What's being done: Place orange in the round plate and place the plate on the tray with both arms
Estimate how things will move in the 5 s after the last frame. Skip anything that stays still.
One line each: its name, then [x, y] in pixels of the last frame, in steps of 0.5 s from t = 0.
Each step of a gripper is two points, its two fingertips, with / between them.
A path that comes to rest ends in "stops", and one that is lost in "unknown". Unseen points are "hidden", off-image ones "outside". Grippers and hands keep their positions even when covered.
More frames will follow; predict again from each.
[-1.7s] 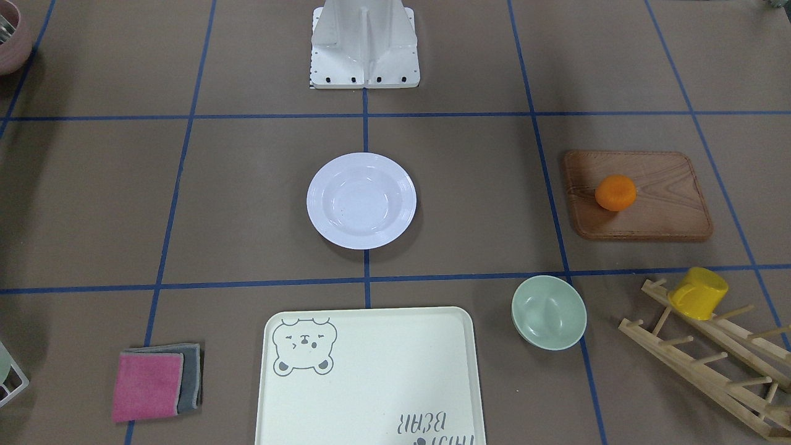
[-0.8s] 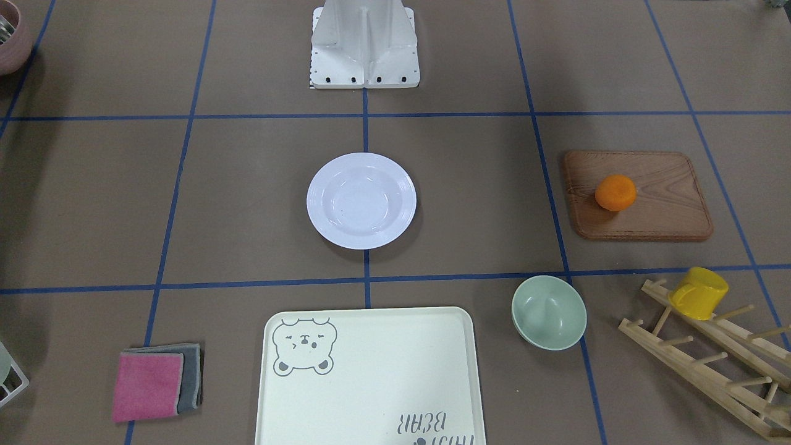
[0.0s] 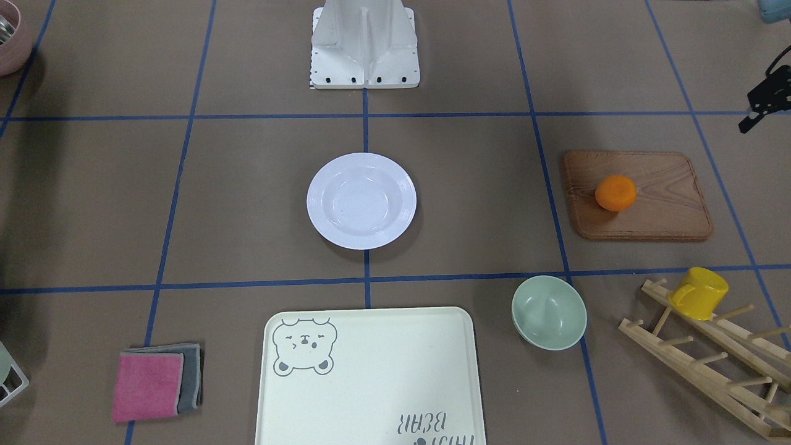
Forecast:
orange: [615, 193] [615, 193] [615, 193] [613, 192] [606, 190] [600, 187] [536, 195] [440, 207] [376, 208] [360, 194] [356, 190]
robot's left gripper: outside/[743, 131] [700, 176]/[652, 166] [659, 199]/[615, 189] [640, 201]/[598, 192] [637, 206]/[596, 198] [626, 203]/[591, 196] [564, 211]/[528, 206] [453, 226]/[415, 227] [387, 218]/[351, 219] [375, 204]/[340, 205] [393, 205]/[349, 204]

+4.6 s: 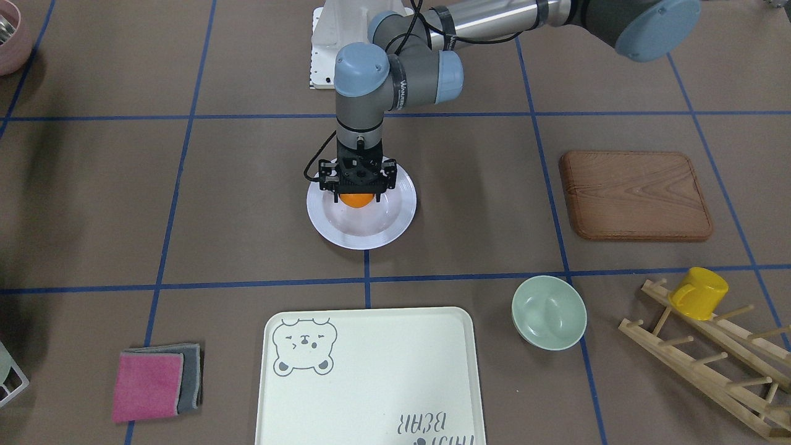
orange: [356, 190] [356, 190] [356, 190] [356, 190] [356, 190] [356, 190] [356, 190] [356, 190] [358, 192] [373, 210] [382, 243]
white round plate: [361, 200] [361, 200] [361, 200] [361, 200] [361, 200] [361, 200] [361, 200] [361, 200] [364, 202] [365, 206] [366, 228]
robot's left gripper: [376, 202]/[339, 203] [420, 210]/[375, 208] [566, 226]/[516, 217] [766, 217]/[708, 202] outside outside outside stops
robot's right gripper: outside outside [78, 201]/[46, 206] [170, 182]/[149, 185] [251, 153]/[234, 158] [306, 146]/[292, 151] [325, 163]/[310, 165] [327, 179]/[312, 178] [330, 195]/[322, 194] [330, 197]/[328, 196] [317, 209]/[316, 209]

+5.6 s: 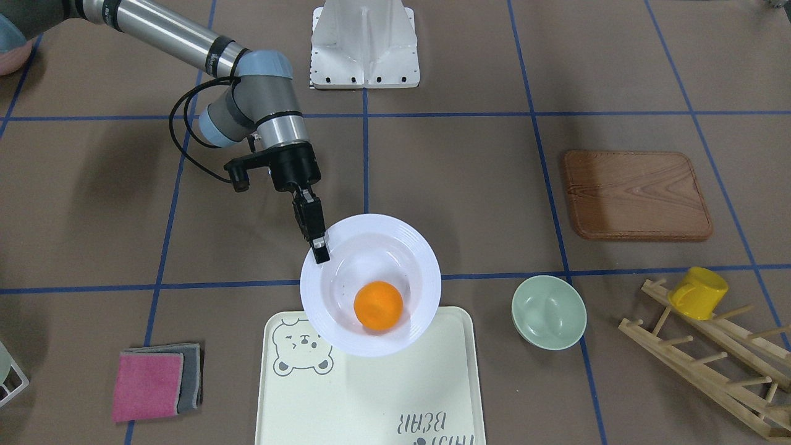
orange: [378, 307] [371, 381] [366, 409] [363, 404] stops
white round plate: [371, 284] [363, 356] [360, 384] stops
robot's right gripper: [324, 258]/[323, 259] [321, 347]/[321, 347] [336, 339]/[325, 333] [303, 300]/[261, 297] [170, 283]/[112, 289] outside outside outside outside stops

